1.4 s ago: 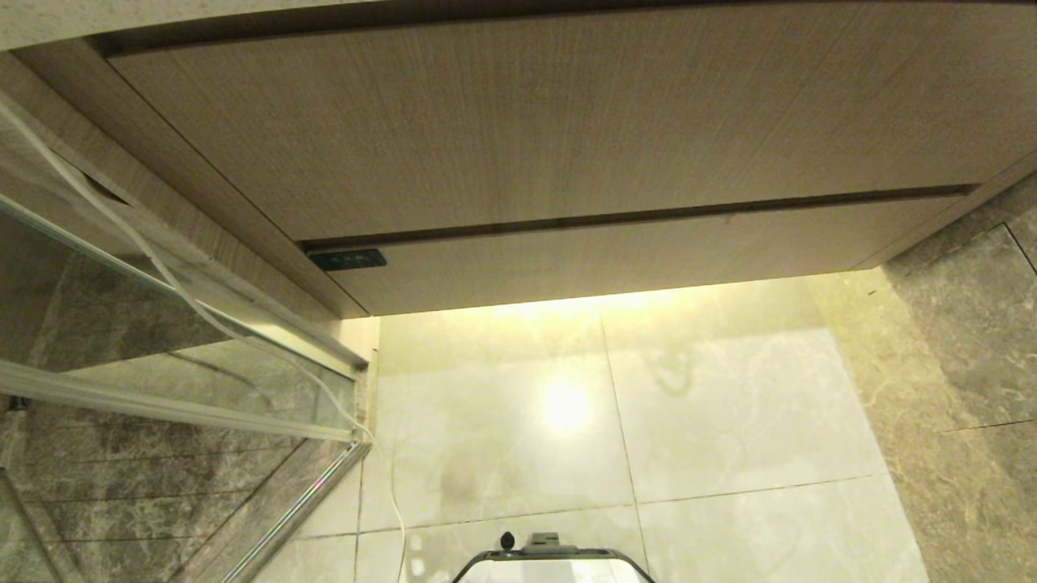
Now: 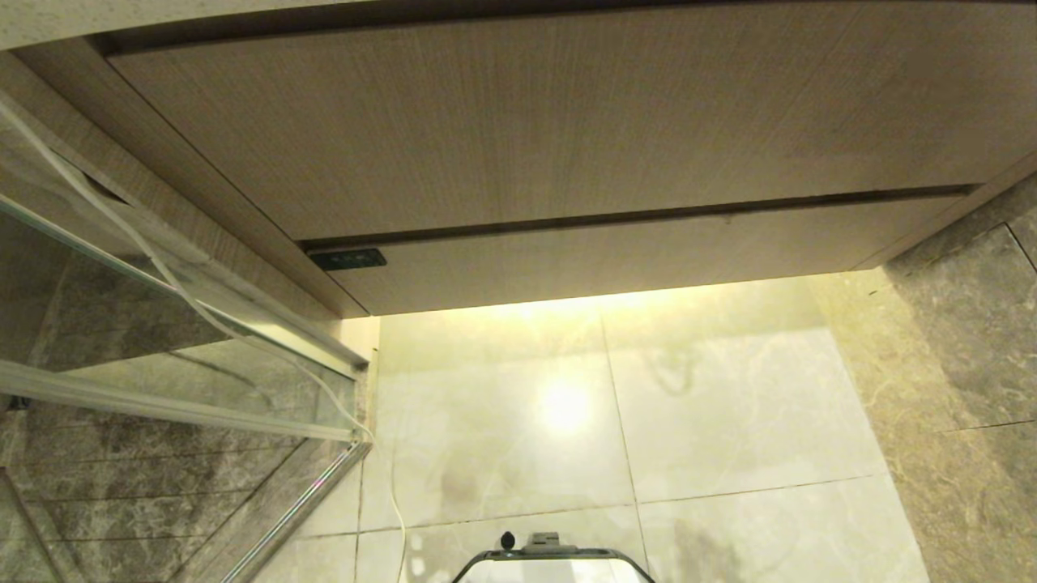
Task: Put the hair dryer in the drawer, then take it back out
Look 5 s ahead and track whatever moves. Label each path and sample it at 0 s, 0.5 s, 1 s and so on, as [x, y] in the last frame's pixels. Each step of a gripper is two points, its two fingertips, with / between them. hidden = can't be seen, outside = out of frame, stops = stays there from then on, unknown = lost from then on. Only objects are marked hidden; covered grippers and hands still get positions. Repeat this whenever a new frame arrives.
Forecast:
light wooden drawer: [625, 253] [625, 253] [625, 253] [625, 253] [625, 253] [625, 253] [625, 253] [626, 255] [627, 260] [628, 278] [629, 298]
robot's right gripper: outside [850, 319]/[874, 277] [778, 354]/[795, 281] [751, 320]/[771, 241] [732, 306]/[753, 231] [711, 269]/[737, 200] [702, 267]/[729, 203] [711, 290]/[734, 228] [721, 306]/[746, 246] [730, 333]/[753, 272] [776, 352]/[803, 280]

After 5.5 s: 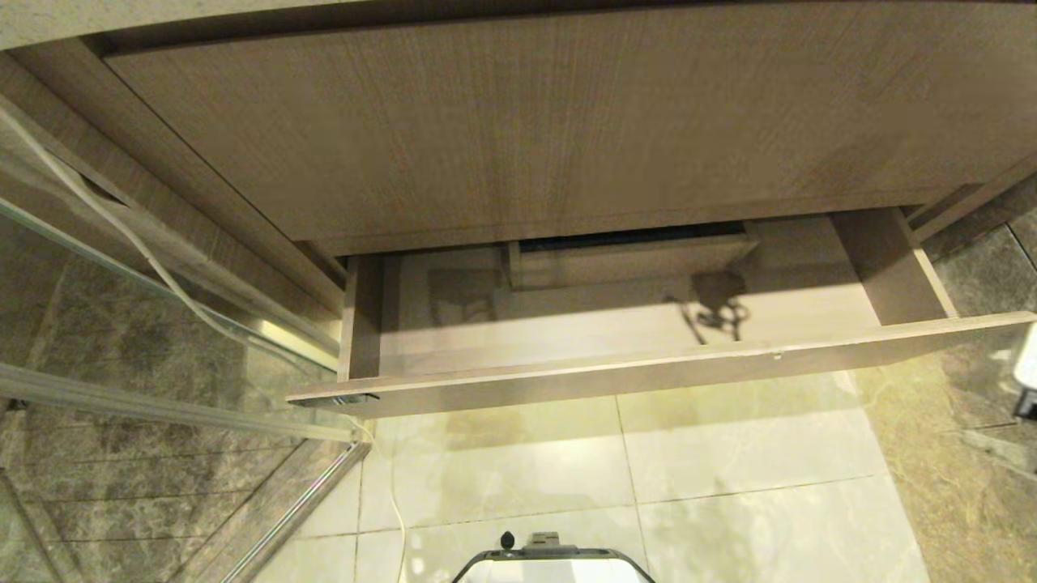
light wooden drawer: [629, 298] [632, 313] [636, 339] [639, 361] [642, 375] stops
robot's right gripper: [965, 430]/[1003, 355] outside outside outside outside outside stops

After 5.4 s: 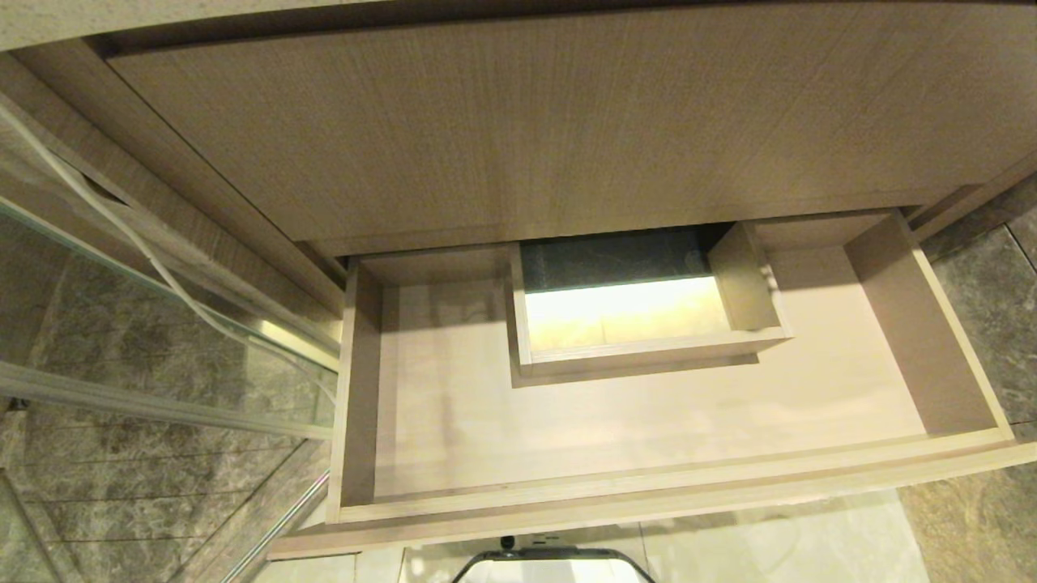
light wooden drawer: [643, 382] [643, 382] [643, 382] [643, 382] [643, 382] [643, 382] [643, 382] [642, 386] [640, 391] [634, 397] [630, 400]
white hair dryer with cord: hidden hidden hidden hidden hidden hidden hidden hidden [930, 11] [801, 39] [780, 72]

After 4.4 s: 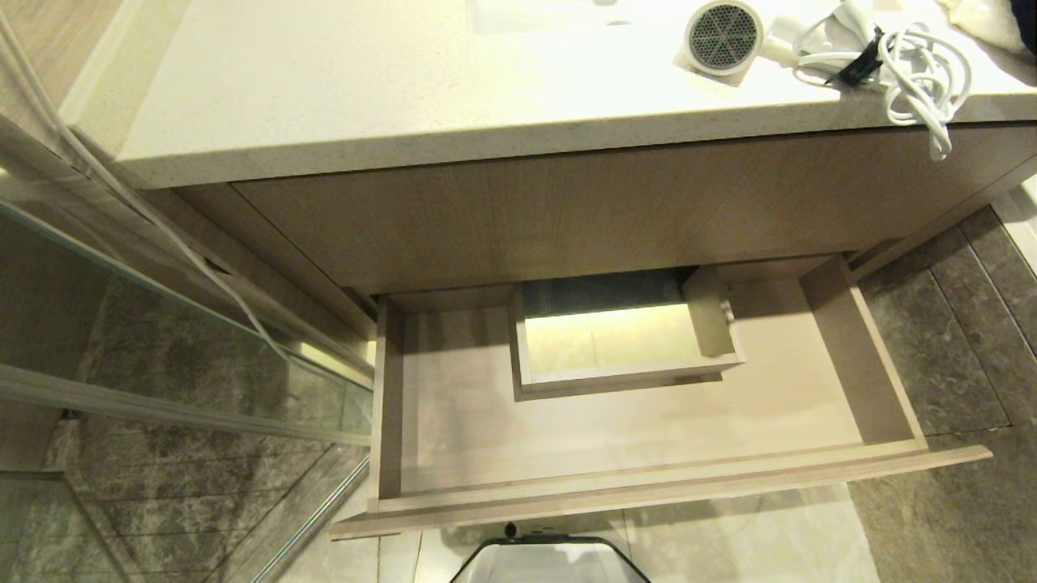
white hair dryer with cord: [805, 32] [784, 65] [763, 99] [755, 112] stops
robot's right gripper: outside outside outside outside outside outside outside outside outside [976, 122]/[979, 122] [863, 156]/[865, 156]

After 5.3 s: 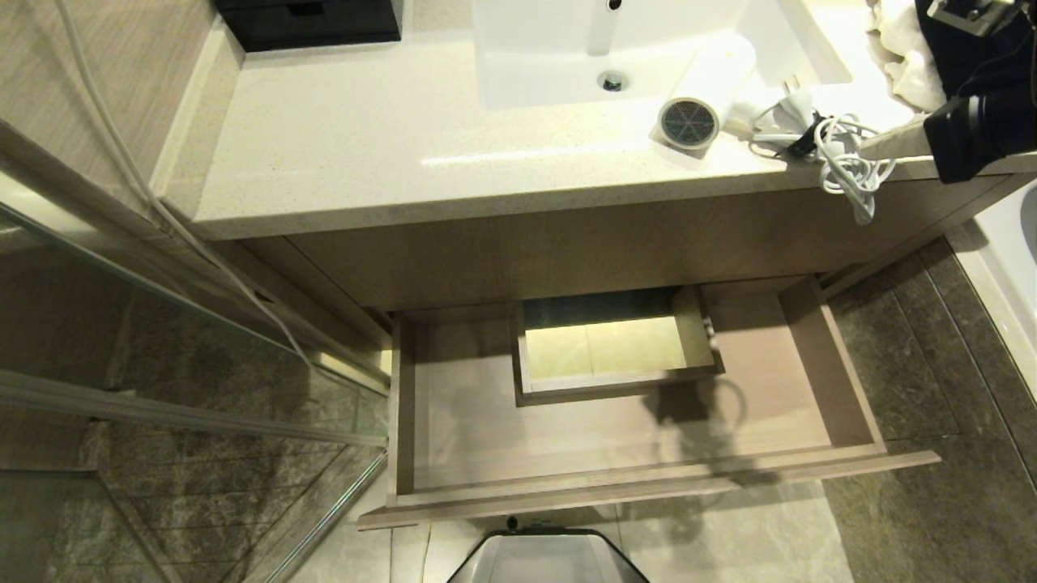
white hair dryer with cord: [755, 112] [755, 112] [755, 112] [755, 112] [749, 116] [742, 113] [769, 116] [800, 114] [834, 107] [863, 111] [886, 115]
robot's right gripper: [866, 143]/[872, 139] [840, 135]/[885, 102] [807, 133]/[859, 85] [775, 159]/[821, 107] [757, 165]/[804, 112] [763, 159]/[787, 131] [791, 153]/[815, 127] [836, 137]/[862, 109] [884, 125]/[915, 94] [929, 132]/[963, 98] [972, 138]/[1010, 99]

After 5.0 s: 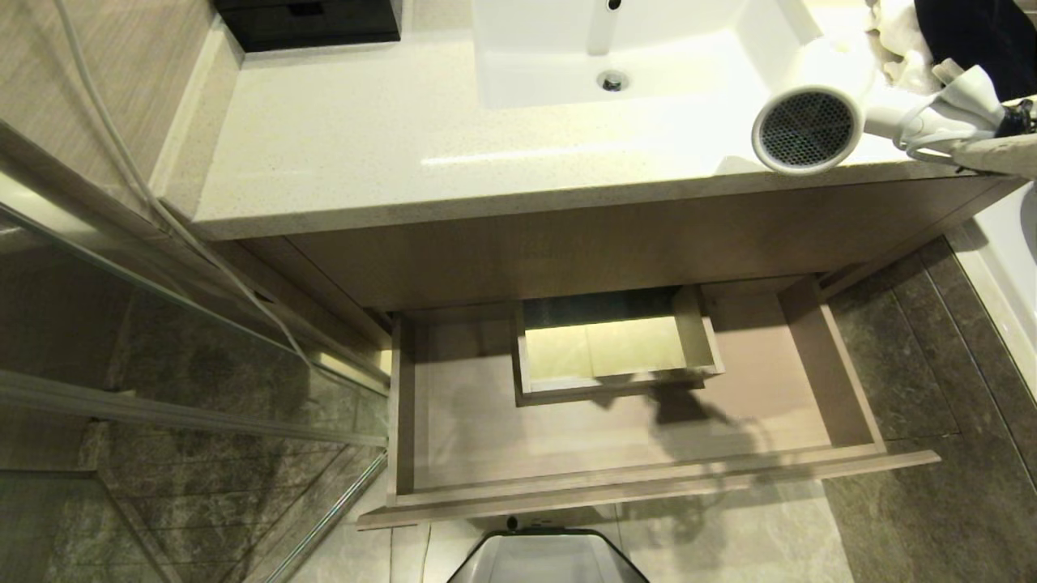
light wooden drawer: [625, 403] [625, 403] [625, 403] [623, 389] [618, 357] [614, 331] [612, 319] [615, 311] [619, 302] [626, 306] [635, 324]
white hair dryer with cord: [886, 115] [898, 117] [906, 121] [910, 128] [912, 136] [914, 140] [915, 159] [920, 181] [925, 196] [927, 209] [931, 219]
robot's right gripper: [972, 138]/[1010, 99] [1004, 140]/outside [1025, 152]/outside [1028, 166]/outside [1035, 171]/outside outside outside outside outside outside outside

